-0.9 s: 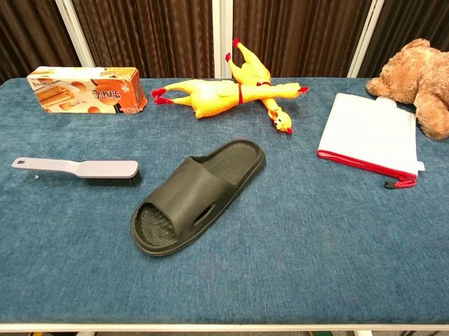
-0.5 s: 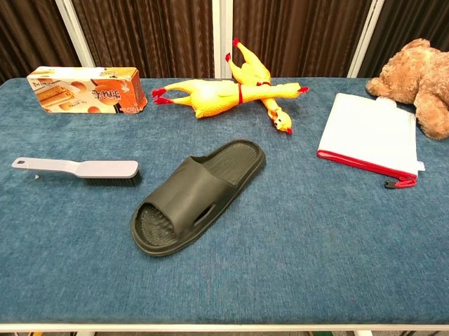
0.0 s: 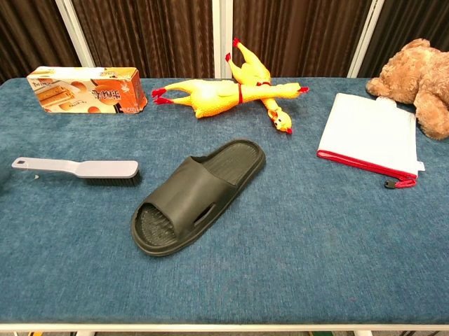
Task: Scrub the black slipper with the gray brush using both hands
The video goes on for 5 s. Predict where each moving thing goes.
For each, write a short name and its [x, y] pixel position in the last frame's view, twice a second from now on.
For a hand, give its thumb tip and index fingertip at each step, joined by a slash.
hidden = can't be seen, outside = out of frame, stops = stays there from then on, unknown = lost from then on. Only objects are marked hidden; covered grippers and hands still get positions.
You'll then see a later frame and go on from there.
gray brush: [84, 171] [84, 171] [84, 171] [84, 171] [84, 165] [77, 115] [83, 123] [107, 159] [128, 154] [144, 162] [147, 190]
left robot hand: outside outside [45, 194]/[62, 162] [60, 201]/[75, 166] [75, 185]/[71, 168] [79, 139]/[62, 130] [74, 145]/[60, 134] [98, 178]/[93, 158] [120, 170]/[116, 155] [136, 175]/[134, 163] [137, 203]/[141, 185]
right robot hand: outside outside outside outside outside outside [360, 158]/[290, 92] [267, 177]/[206, 139] [251, 178]/[206, 154] [251, 175]/[206, 152] [250, 173]/[205, 150]

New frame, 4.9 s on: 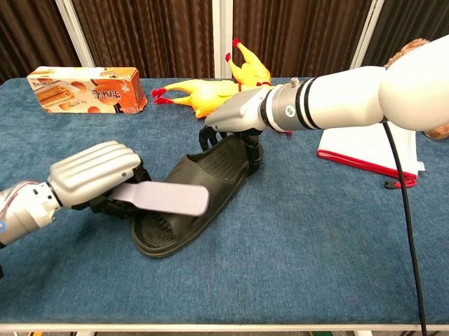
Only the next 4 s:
gray brush: [149, 197] [138, 164] [143, 185] [137, 167] [138, 168] [150, 210] [103, 155] [75, 156] [73, 176]
left robot hand: [139, 211]/[142, 194] [128, 173]/[136, 149] [133, 194]/[141, 175] [127, 178]/[131, 162] [134, 184]/[132, 167] [135, 218]/[148, 195] [95, 169]/[100, 143] [65, 162]/[63, 145] [55, 178]/[77, 110]
right robot hand: [250, 174]/[205, 150] [249, 173]/[204, 150] [249, 175]/[204, 153] [249, 176]/[203, 153] [248, 175]/[202, 152] [248, 176]/[202, 153] [253, 174]/[203, 148] [288, 129]/[226, 76] [392, 100]/[336, 27]

